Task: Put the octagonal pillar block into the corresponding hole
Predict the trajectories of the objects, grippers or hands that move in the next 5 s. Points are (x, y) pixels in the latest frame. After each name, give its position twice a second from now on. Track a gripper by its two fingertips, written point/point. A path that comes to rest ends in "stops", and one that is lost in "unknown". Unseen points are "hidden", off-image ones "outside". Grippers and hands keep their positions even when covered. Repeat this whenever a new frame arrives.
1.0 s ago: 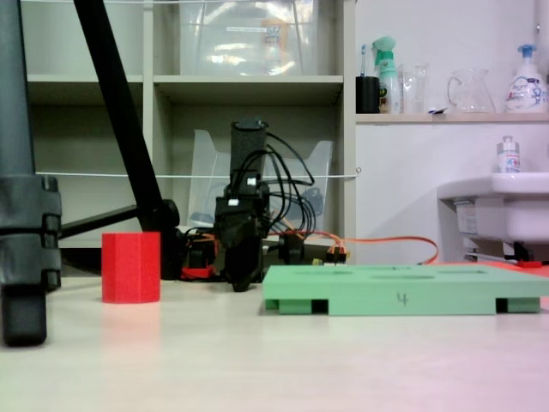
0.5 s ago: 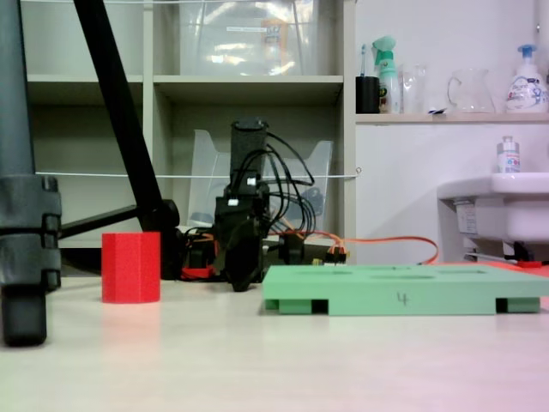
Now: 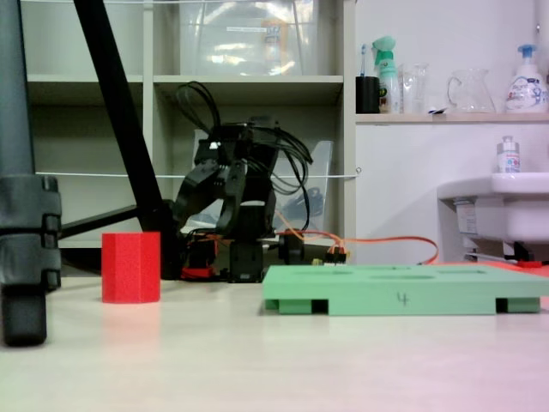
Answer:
red octagonal pillar block: (131, 267) (131, 267) (131, 267) (131, 267) (132, 267) (135, 267) (180, 226) (277, 219) (312, 224) (319, 240) (327, 253)
black robot gripper: (176, 226)/(221, 233) (110, 195)/(176, 210) (95, 202)/(169, 220) (98, 225)/(171, 244) (91, 245)/(167, 264) (95, 247)/(169, 260) (146, 205)/(214, 217) (242, 199)/(312, 208) (275, 207)/(346, 213) (287, 217)/(356, 222) (293, 232)/(363, 236)

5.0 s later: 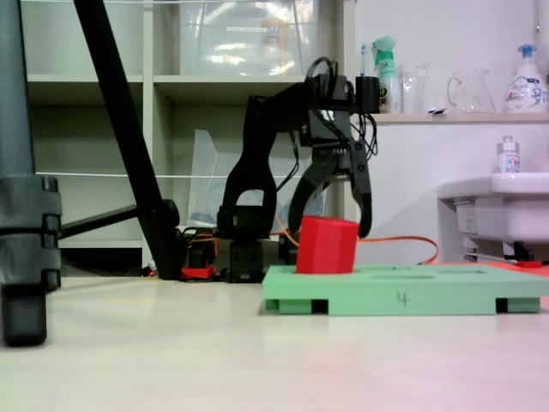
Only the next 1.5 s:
red octagonal pillar block: (327, 253) (324, 258) (322, 263) (320, 267)
black robot gripper: (293, 232)/(363, 236) (273, 245)/(320, 248) (253, 259)/(278, 260) (238, 270)/(244, 270)

